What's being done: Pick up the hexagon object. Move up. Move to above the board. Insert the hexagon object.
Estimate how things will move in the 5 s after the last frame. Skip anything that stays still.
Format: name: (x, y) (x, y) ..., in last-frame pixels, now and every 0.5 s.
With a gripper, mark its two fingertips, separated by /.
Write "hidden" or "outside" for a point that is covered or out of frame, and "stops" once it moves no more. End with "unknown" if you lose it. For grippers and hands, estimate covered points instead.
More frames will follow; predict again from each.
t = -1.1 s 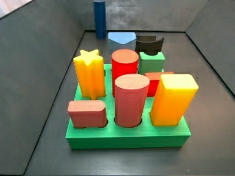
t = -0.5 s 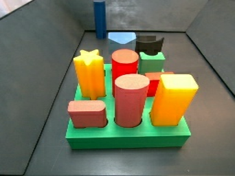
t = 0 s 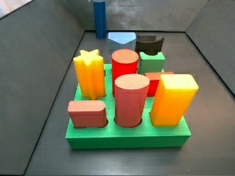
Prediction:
dark blue hexagonal peg: (100, 19) (100, 19) (102, 19) (102, 19) (102, 15) (103, 8) (104, 4) (103, 2) (102, 1) (101, 3) (102, 6)
gripper: (112, 0)/(92, 1) (111, 8)/(92, 10) (106, 9)/(97, 10) (106, 9)/(98, 10) (106, 3)/(98, 4) outside outside outside outside outside outside

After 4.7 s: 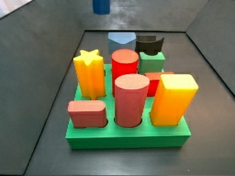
dark blue hexagonal peg: (101, 4) (102, 7) (104, 11) (97, 14) (85, 21) (81, 31) (84, 36) (90, 40) (95, 43) (91, 50) (88, 55)
green shape board with pegs: (127, 107) (127, 107) (127, 107) (127, 107) (127, 107) (127, 107) (127, 107) (127, 107) (127, 106) (124, 105) (121, 105)
gripper: outside outside outside outside outside (90, 13)/(71, 12) (93, 32)/(76, 32) (100, 31)/(83, 31) (104, 30)/(88, 30) (97, 41)/(81, 41) (97, 47)/(81, 48)

